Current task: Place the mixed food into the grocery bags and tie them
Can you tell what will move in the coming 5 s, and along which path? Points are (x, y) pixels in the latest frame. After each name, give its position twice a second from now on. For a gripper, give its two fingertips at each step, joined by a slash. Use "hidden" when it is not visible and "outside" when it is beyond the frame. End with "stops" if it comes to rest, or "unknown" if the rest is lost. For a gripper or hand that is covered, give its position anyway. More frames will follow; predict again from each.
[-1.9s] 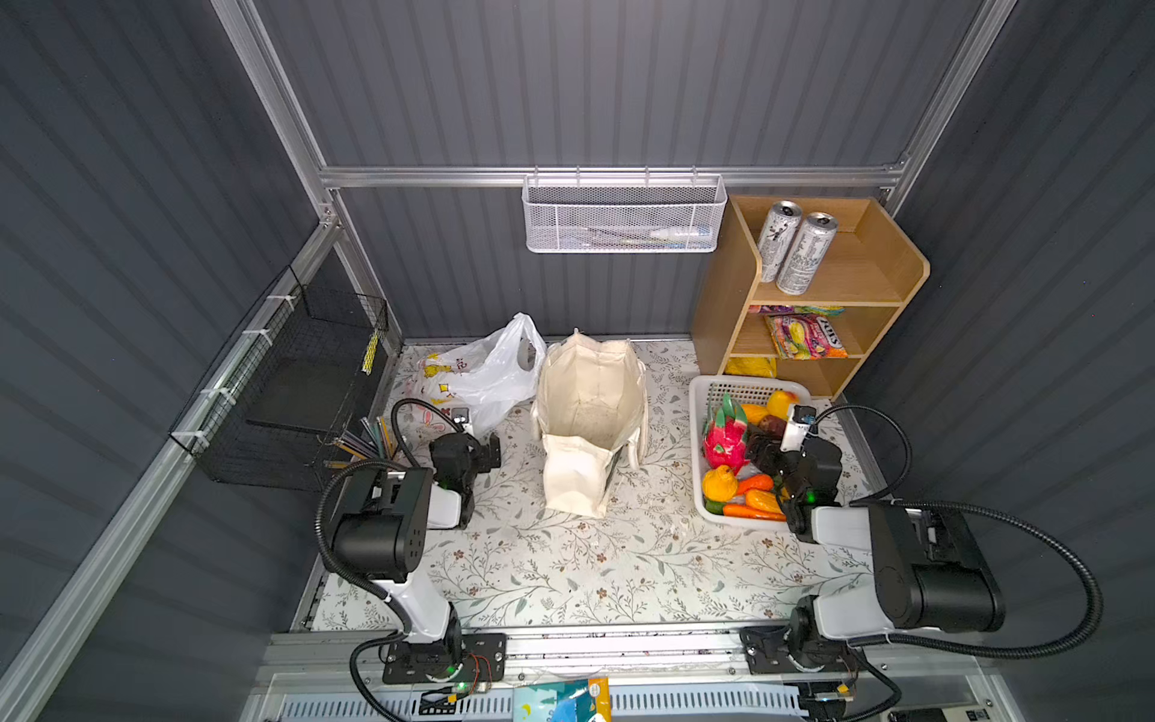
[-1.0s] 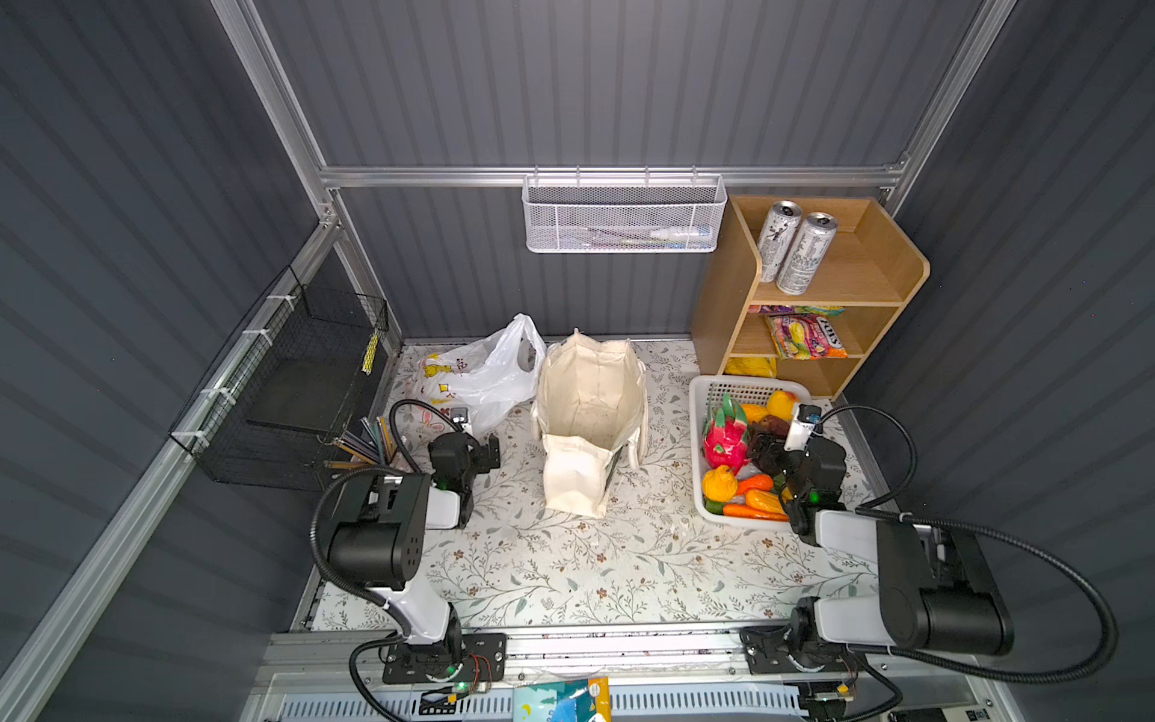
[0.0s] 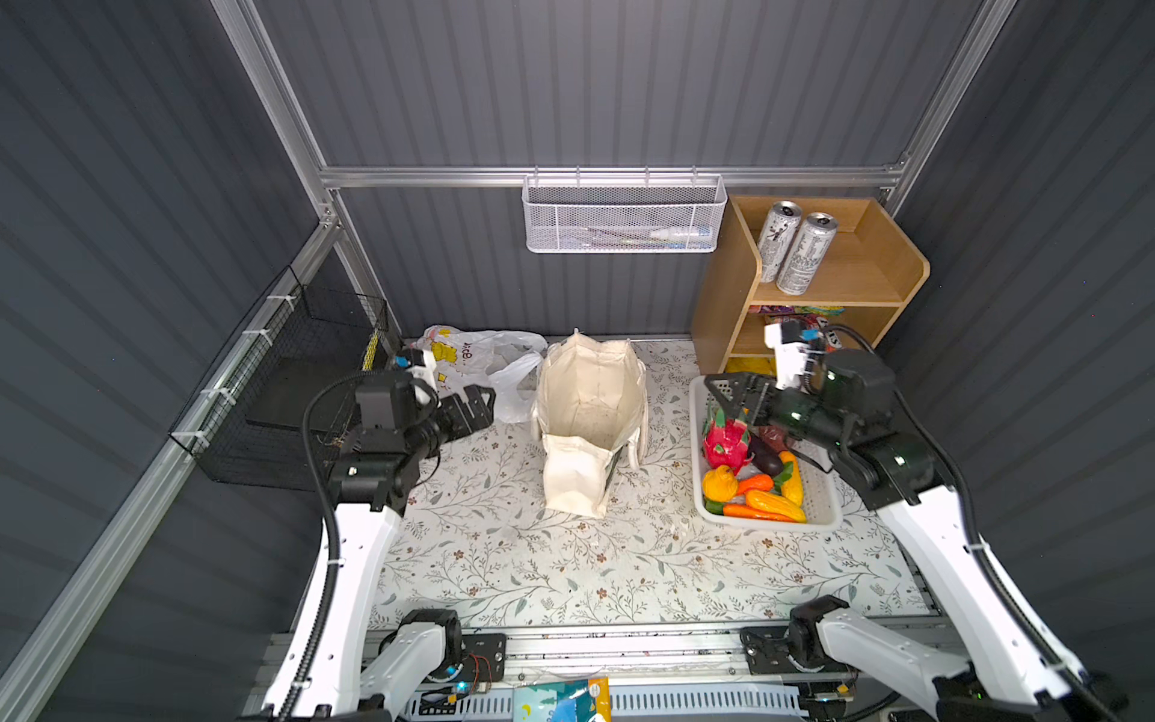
cream canvas tote bag: (588, 421) (588, 421) (596, 421) (609, 423) stops
silver drink can: (807, 253) (807, 253) (807, 253) (807, 253) (807, 253) (807, 253) (807, 253) (805, 251) (806, 249) (815, 261) (816, 279)
robot's left gripper: (451, 409)/(495, 394) (513, 379)/(559, 374) (544, 384)/(548, 383) (547, 396)/(548, 396) (557, 401)/(558, 400) (561, 401)/(562, 400) (566, 401)/(567, 401) stops
robot's right gripper: (707, 378)/(729, 380) (632, 391)/(655, 390) (641, 400)/(641, 400) (668, 395)/(668, 394) (685, 385)/(709, 389) (820, 291)/(851, 311) (814, 240)/(855, 255) (799, 231)/(835, 244) (802, 226)/(826, 234) (811, 235)/(835, 244) (823, 257)/(848, 267)

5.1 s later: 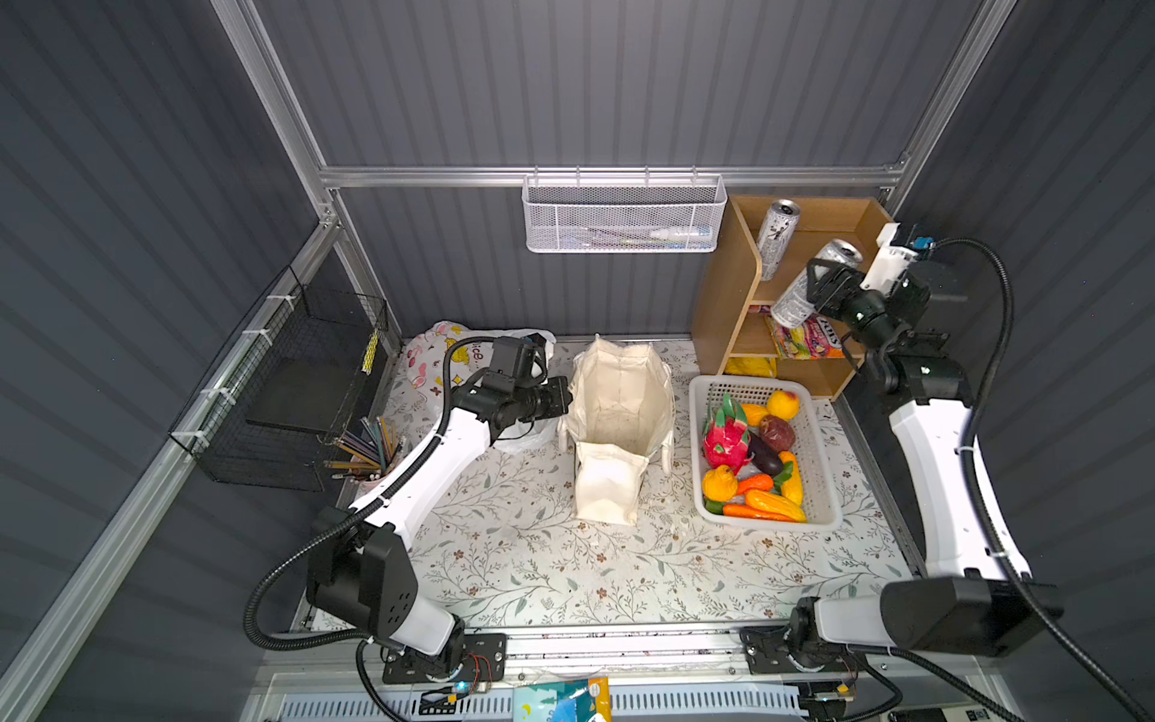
silver drink can: (816, 283) (644, 341) (617, 391) (619, 415) stops
colorful Fox's candy packet: (805, 334) (805, 334) (805, 334) (805, 334) (805, 334) (805, 334) (803, 334) (801, 330) (803, 330) (805, 333) (754, 347)
robot's right gripper: (811, 262)/(836, 270) (633, 327)/(656, 321) (600, 390)/(621, 380) (583, 381)/(615, 366) (712, 312)/(743, 311) (793, 364)/(801, 380) (787, 344)/(791, 360) (787, 338)/(789, 352) (785, 340)/(787, 352) (786, 351)/(786, 351) (794, 341)/(794, 341)

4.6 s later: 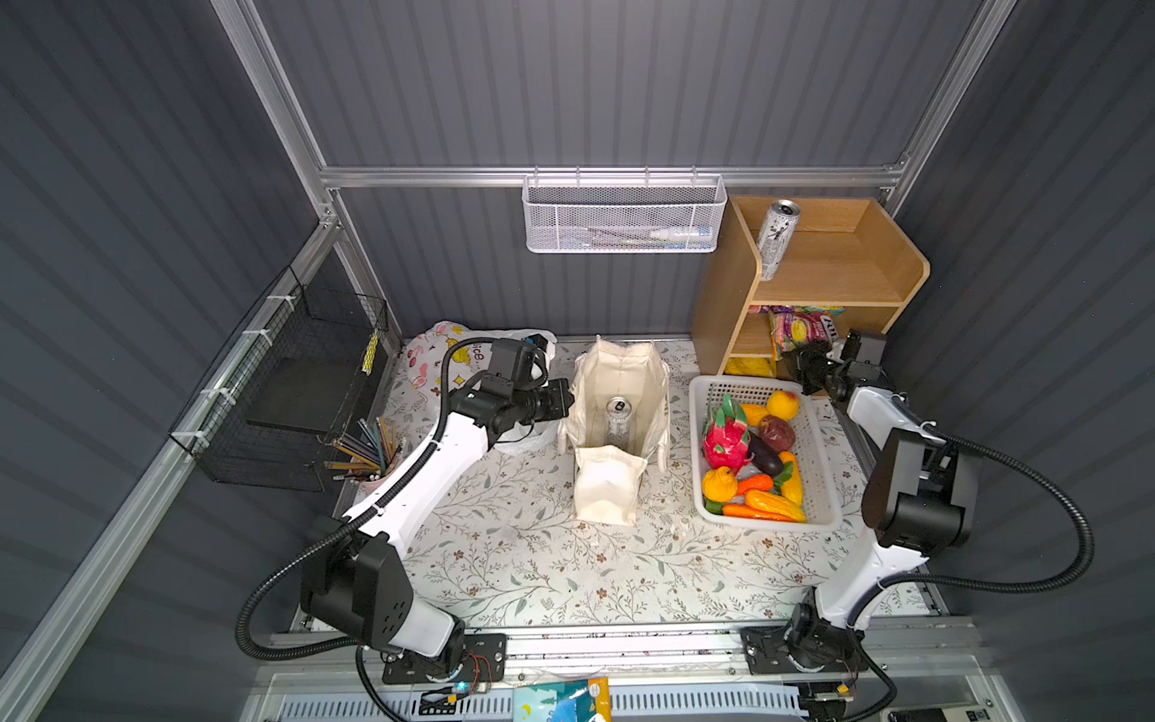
colorful Fox's candy packet: (805, 334) (742, 350) (679, 367) (629, 391) (613, 410) (613, 411) (618, 401) (626, 406) stops
robot's left gripper: (573, 400)/(574, 400) (573, 400)/(574, 400) (572, 401)/(573, 401) (571, 402)/(572, 402) (570, 402)/(571, 402) (568, 387)/(569, 387) (573, 385)/(574, 385) (564, 376)/(592, 371) (562, 383)/(594, 380) (583, 390)/(601, 388) (591, 376)/(592, 376)
robot's right gripper: (786, 351)/(786, 351) (791, 340)/(791, 340) (692, 329)/(692, 329) (608, 363)/(612, 367) (647, 367)/(666, 375) (658, 393)/(658, 393) (656, 376)/(656, 376) (645, 374)/(666, 379) (652, 398)/(677, 404) (652, 389)/(689, 398) (663, 397)/(664, 397)

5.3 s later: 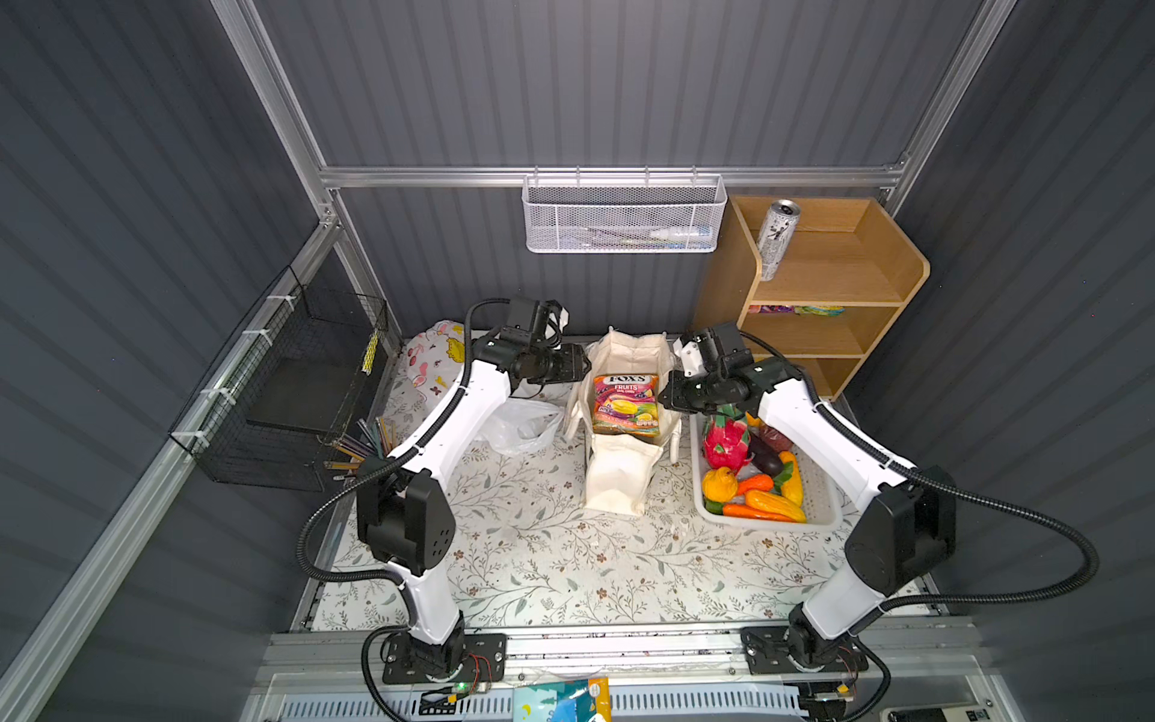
robot's left gripper: (565, 368)/(588, 366) (507, 395)/(545, 401) (513, 418)/(555, 435) (526, 402)/(563, 428) (541, 410)/(573, 437) (558, 423)/(559, 423) (539, 356)/(561, 368) (520, 409)/(557, 434) (534, 406)/(564, 437) (541, 409)/(568, 440) (553, 418)/(554, 419)

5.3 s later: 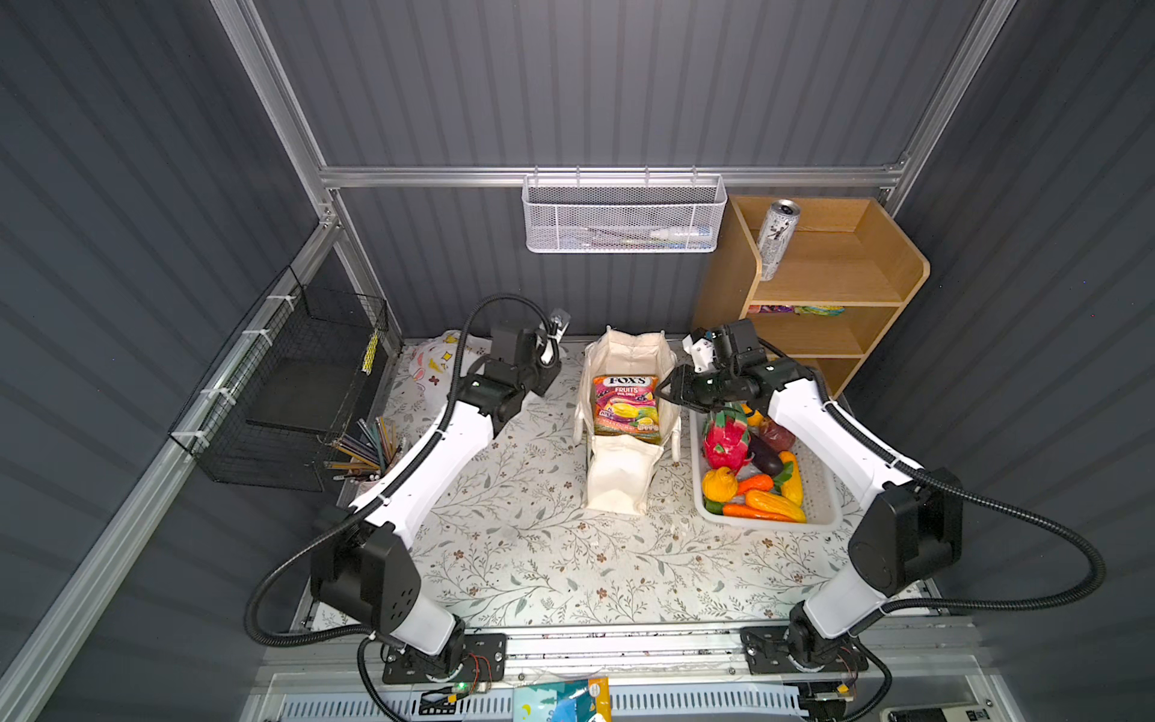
cream canvas tote bag: (628, 419) (628, 419) (628, 419) (628, 419) (628, 419) (628, 419) (628, 419) (628, 419) (628, 419) (590, 417) (542, 414)
white plastic bag: (478, 370) (515, 349) (529, 317) (536, 324) (554, 342) (575, 340) (592, 330) (807, 264) (819, 321) (776, 350) (719, 373)
robot's left gripper: (542, 351)/(542, 351) (520, 230)/(521, 230) (517, 191)/(519, 191) (569, 227)/(570, 228) (604, 243)/(605, 244) (628, 256)/(633, 259) (551, 226)/(600, 235) (524, 301)/(570, 304) (582, 372)/(604, 377) (525, 356)/(526, 356) (448, 330)/(463, 329)
robot's right gripper: (655, 389)/(670, 393) (649, 389)/(665, 395) (664, 341)/(688, 346) (633, 319)/(652, 307) (600, 318)/(619, 300) (589, 295)/(598, 291) (648, 266)/(649, 266) (839, 200)/(840, 199) (850, 248)/(850, 248) (805, 282)/(805, 282) (736, 306)/(736, 306)

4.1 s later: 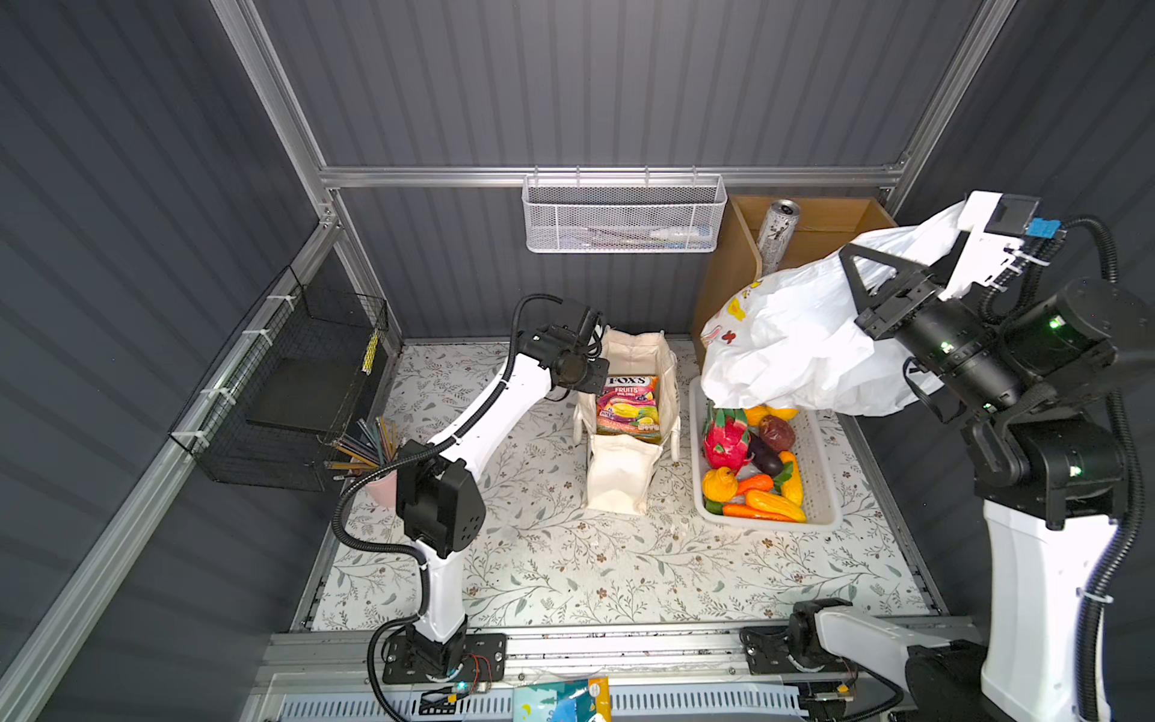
cream canvas tote bag: (628, 419) (580, 416) (533, 414) (485, 412) stops
white plastic bag: (821, 332) (765, 355) (708, 378) (652, 401) (650, 407) (659, 415) (649, 430) (642, 435) (641, 429) (646, 423) (651, 426)
robot's left gripper: (590, 378)/(595, 379) (506, 348)/(508, 348) (444, 327)/(474, 324) (455, 294)/(497, 288) (501, 359)/(543, 359) (527, 395)/(571, 404) (541, 359)/(585, 371) (605, 399)/(639, 423) (626, 407)/(652, 425) (640, 412)/(641, 412) (641, 418)/(648, 423)
robot's right gripper: (841, 255)/(841, 255) (796, 289)/(796, 289) (717, 311)/(717, 311) (662, 328)/(662, 328) (643, 338)/(643, 338) (660, 345)/(660, 345) (625, 369)/(625, 369) (614, 371)/(614, 371) (613, 369)/(615, 369) (625, 356)/(645, 355) (656, 336)/(660, 336)

